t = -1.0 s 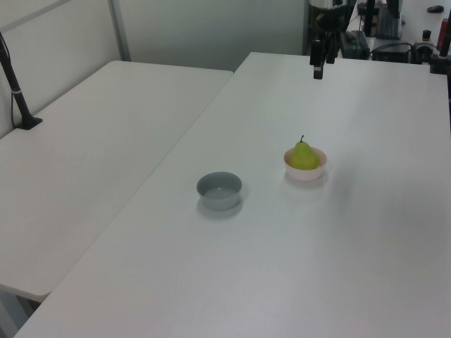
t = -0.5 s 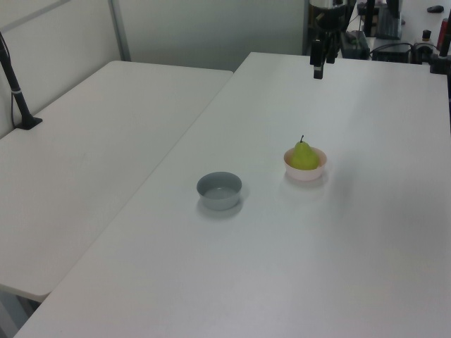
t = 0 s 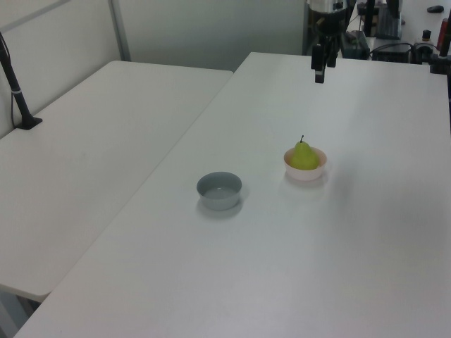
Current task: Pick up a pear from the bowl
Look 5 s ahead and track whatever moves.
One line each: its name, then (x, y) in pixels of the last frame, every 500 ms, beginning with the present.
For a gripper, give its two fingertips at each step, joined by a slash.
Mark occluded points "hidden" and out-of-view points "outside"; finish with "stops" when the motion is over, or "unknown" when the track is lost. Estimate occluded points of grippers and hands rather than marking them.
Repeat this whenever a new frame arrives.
green pear: (304, 157) (304, 157) (304, 157) (304, 157) (304, 157) (304, 157) (305, 140) (305, 105) (306, 97) (301, 110) (301, 117)
gripper: (331, 68)/(320, 83) (327, 93)/(323, 109) (313, 130)/(314, 148) (306, 146)/(308, 165) (304, 151)/(307, 167) (303, 153)/(306, 167) (305, 137)/(307, 151) (306, 95)/(305, 108) (310, 89)/(306, 100) (304, 107)/(299, 118) (305, 108)/(299, 121)

